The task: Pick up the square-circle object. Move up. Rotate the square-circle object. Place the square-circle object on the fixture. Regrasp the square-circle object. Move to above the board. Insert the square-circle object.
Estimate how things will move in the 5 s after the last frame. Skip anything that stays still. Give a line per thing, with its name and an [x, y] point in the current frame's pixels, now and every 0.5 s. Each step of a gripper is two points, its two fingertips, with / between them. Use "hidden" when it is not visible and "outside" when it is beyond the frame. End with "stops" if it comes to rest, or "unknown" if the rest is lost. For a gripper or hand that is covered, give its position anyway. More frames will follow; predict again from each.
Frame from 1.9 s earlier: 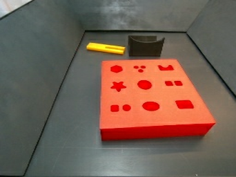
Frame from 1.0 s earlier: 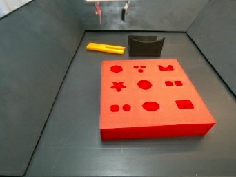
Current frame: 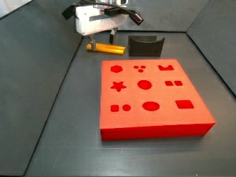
yellow square-circle peg: [106, 48] [106, 48] [106, 49] [105, 50] [103, 50] [103, 50] [102, 47] [103, 35] [107, 22] [106, 22] [104, 22]
gripper: [111, 45]/[96, 50] [110, 48]/[96, 54] [110, 48]/[96, 55] [109, 48]/[95, 56] [105, 50]/[98, 54] [104, 50]/[98, 53] [104, 46]/[98, 50] [106, 34]/[99, 37] [109, 21]/[102, 24] [110, 23]/[101, 24] [110, 23]/[101, 24]

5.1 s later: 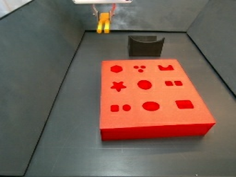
gripper: [110, 23]/[101, 24] [110, 24]/[101, 23] [109, 24]/[102, 22] [108, 25]/[103, 22] [106, 25]/[105, 22] [105, 25]/[106, 22] [103, 25]/[108, 22] [102, 25]/[109, 22] [101, 24]/[110, 23] [101, 24]/[110, 23] [100, 27]/[110, 26]

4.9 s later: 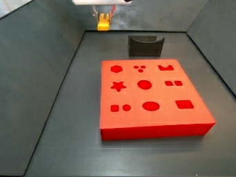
yellow square-circle peg: [104, 22] [104, 34] [105, 43] stops
gripper: [100, 25]/[110, 25] [101, 37]/[110, 36] [98, 46]/[114, 45] [96, 39]/[116, 38] [95, 24]/[116, 23] [95, 23]/[115, 20] [96, 25]/[113, 20] [98, 26]/[111, 19] [102, 26]/[108, 19] [106, 26]/[104, 19] [110, 26]/[101, 19]

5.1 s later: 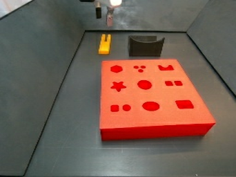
yellow square-circle peg: [105, 44] [105, 44] [105, 44] [105, 44] [105, 44] [105, 44] [104, 44] [104, 35] [103, 21] [102, 8] hidden
gripper: [110, 25]/[100, 19] [113, 25]/[97, 20] [115, 23]/[95, 21] [116, 22]/[94, 22] [115, 31]/[94, 31] [115, 42]/[95, 42] [110, 46]/[101, 46] [110, 36]/[101, 36] [110, 25]/[101, 26] [109, 10]/[99, 10] outside

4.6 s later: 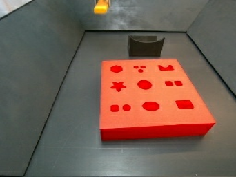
yellow square-circle peg: [102, 5] hidden hidden hidden hidden hidden [149, 2] [148, 13] [147, 32] [147, 37] [146, 41]
gripper: [109, 6]/[99, 6] outside outside outside [141, 1]/[130, 2] [153, 5]/[141, 5] [156, 5]/[145, 5] [155, 16]/[144, 17] [153, 36]/[143, 36] [153, 39]/[143, 39] [161, 34]/[138, 34]

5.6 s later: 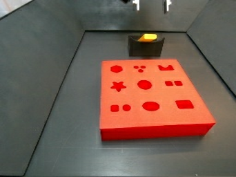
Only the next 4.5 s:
gripper: [166, 11]/[141, 11] [156, 11]/[130, 10] [142, 10]/[116, 9] [127, 33]/[103, 30] [125, 41]/[105, 33] [123, 43]/[109, 31] [120, 44]/[113, 27] [117, 44]/[117, 26] [124, 44]/[125, 25] [133, 44]/[133, 25]

